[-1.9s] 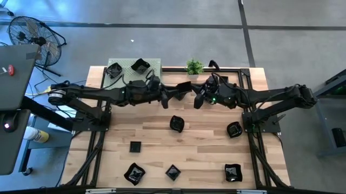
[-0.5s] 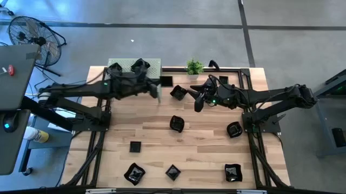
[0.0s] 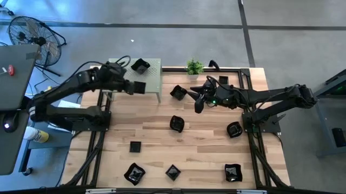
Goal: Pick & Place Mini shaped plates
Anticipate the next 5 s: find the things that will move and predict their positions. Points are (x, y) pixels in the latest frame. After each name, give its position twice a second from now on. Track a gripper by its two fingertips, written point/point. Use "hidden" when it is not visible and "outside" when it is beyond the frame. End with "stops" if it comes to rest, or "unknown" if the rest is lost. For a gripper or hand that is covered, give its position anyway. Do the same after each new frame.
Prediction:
small black square dish: (139, 87) (132, 82) (129, 81) (130, 81) (130, 81) (130, 81) hidden (130, 81) stops
robot's left gripper: (135, 85)/(135, 85) (126, 80)/(126, 80) (125, 80)/(125, 80) (124, 80)/(125, 80) (124, 79)/(126, 80) (126, 71)/(126, 71) (146, 81)/(146, 81) (161, 89)/(161, 89) (175, 95)/(175, 95) (169, 97)/(169, 97) (167, 99)/(167, 99)
robot's right gripper: (188, 92)/(190, 89) (188, 92)/(190, 89) (188, 93)/(190, 89) (188, 93)/(190, 89) (187, 93)/(190, 90) (187, 99)/(187, 98) (190, 100)/(190, 100) (208, 98)/(208, 98) (215, 95)/(216, 95) (212, 92)/(215, 91) (194, 91)/(197, 90)

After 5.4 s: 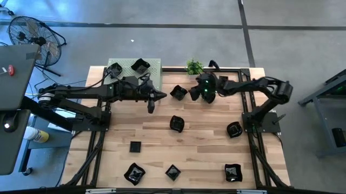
black flared mini bowl: (179, 93) (179, 93) (179, 93) (180, 93) (180, 92) (180, 92) (170, 104) (160, 117) (155, 123) stops
robot's left gripper: (167, 95)/(167, 95) (168, 92)/(168, 92) (168, 92)/(168, 92) (168, 94)/(168, 94) (168, 95)/(168, 95) (167, 96)/(167, 96) (153, 90)/(153, 90) (153, 91)/(153, 91) (151, 95)/(151, 95) (150, 97)/(150, 97) (147, 107)/(147, 108)
robot's right gripper: (188, 91)/(191, 89) (186, 91)/(189, 88) (183, 91)/(187, 88) (184, 92)/(186, 90) (185, 91)/(185, 91) (186, 91)/(186, 91) (168, 108)/(168, 108) (161, 119)/(161, 118) (160, 118)/(161, 116) (168, 110)/(169, 110) (189, 104)/(189, 104)

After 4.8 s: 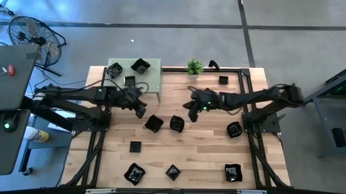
black flared mini bowl: (154, 123) (154, 123) (154, 124) (154, 124) (154, 122) (156, 118) (153, 98) (146, 68) (145, 68) (143, 67) (142, 67)
robot's left gripper: (147, 105)/(147, 105) (147, 111)/(151, 113) (149, 115)/(152, 118) (147, 117)/(151, 120) (149, 120)/(149, 120) (153, 117)/(153, 117) (149, 88)/(149, 88) (139, 63)/(139, 63) (133, 57)/(133, 57) (136, 59)/(136, 59) (135, 60)/(137, 60)
robot's right gripper: (183, 106)/(183, 106) (193, 99)/(193, 99) stops

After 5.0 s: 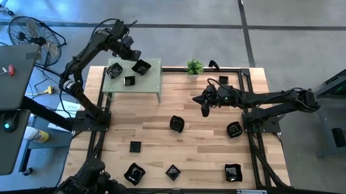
black rounded mini bowl: (234, 129) (234, 129) (234, 129) (234, 129) (234, 129) (234, 129) (234, 129) (234, 129) (234, 129) hidden (202, 143)
robot's left gripper: (135, 60)/(137, 60) (141, 51)/(141, 52) (174, 74)/(174, 75) (179, 91)/(179, 91) (166, 95)/(166, 95) (161, 96)/(161, 96) stops
robot's right gripper: (192, 99)/(192, 99) (192, 99)/(192, 99) (192, 102)/(192, 102) (193, 109)/(193, 109) (207, 119)/(207, 119) (229, 150)/(229, 147) (235, 143)/(235, 139) (236, 139)/(235, 134) (236, 137)/(236, 135) (229, 139)/(229, 139) (196, 146)/(196, 146)

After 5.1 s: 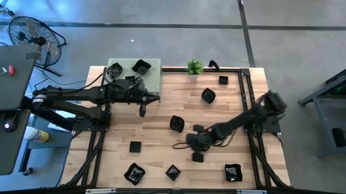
black rounded mini bowl: (202, 143) (203, 143) (201, 142) (201, 142) (201, 142) (201, 142) (200, 143) (197, 144) (191, 136) (182, 108) (176, 94)
robot's left gripper: (160, 98)/(160, 98) (160, 100)/(160, 100) (160, 99)/(160, 99) (160, 99)/(160, 99) (160, 99)/(160, 99) (159, 99)/(159, 99) (159, 99)/(159, 99) (159, 99)/(159, 99) (159, 98)/(159, 98) (159, 93)/(159, 93) (162, 88)/(164, 89)
robot's right gripper: (190, 147)/(190, 147) (188, 144)/(189, 141) (206, 140)/(207, 137) (207, 140)/(209, 138) (207, 139)/(208, 138) (207, 141)/(208, 140) (206, 141)/(207, 139) (202, 141)/(203, 141) (196, 136)/(196, 136) (187, 108)/(187, 108) (182, 93)/(182, 93)

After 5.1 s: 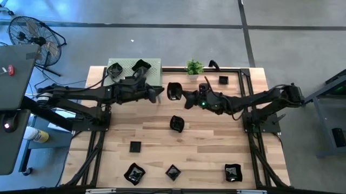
black rounded mini bowl: (175, 91) (175, 87) (175, 86) (175, 86) (175, 86) (170, 81) (152, 69) (127, 66) (119, 67) stops
robot's left gripper: (162, 87)/(165, 88) (166, 87)/(168, 88) (166, 86)/(168, 87) (169, 86)/(170, 87) (169, 86)/(169, 86) (165, 78)/(165, 78) (146, 65)/(146, 65) (116, 64)/(116, 64) (111, 64)/(111, 64) (109, 63)/(109, 63) (108, 64)/(109, 64)
robot's right gripper: (181, 91)/(181, 91) (183, 86)/(183, 86) (183, 86)/(183, 86) (183, 86)/(183, 86) (182, 86)/(183, 86) (177, 92)/(180, 90) (176, 96)/(179, 93) (175, 100)/(177, 97) (174, 102)/(176, 98) (175, 108)/(175, 103) (175, 108)/(175, 104)

